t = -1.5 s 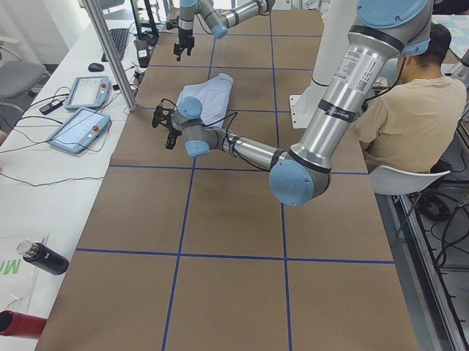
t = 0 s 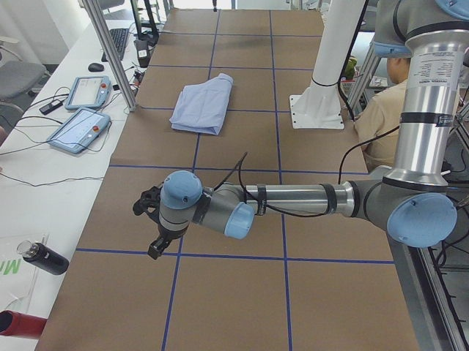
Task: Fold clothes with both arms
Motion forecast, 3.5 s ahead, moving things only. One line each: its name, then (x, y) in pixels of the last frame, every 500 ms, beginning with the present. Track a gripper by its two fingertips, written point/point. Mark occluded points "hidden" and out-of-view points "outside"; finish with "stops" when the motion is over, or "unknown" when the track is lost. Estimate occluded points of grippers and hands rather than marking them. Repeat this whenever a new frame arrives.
robot's left gripper: (158, 252)/(178, 230) (170, 255)/(188, 231) (172, 252)/(190, 229) (172, 232)/(191, 214) (171, 228)/(191, 211) (174, 229)/(193, 211) (173, 225)/(193, 208) (172, 223)/(192, 206)
robot's right gripper: (216, 12)/(216, 7) (222, 12)/(221, 7) (228, 13)/(227, 7) (231, 13)/(230, 7) (233, 14)/(233, 8) stops

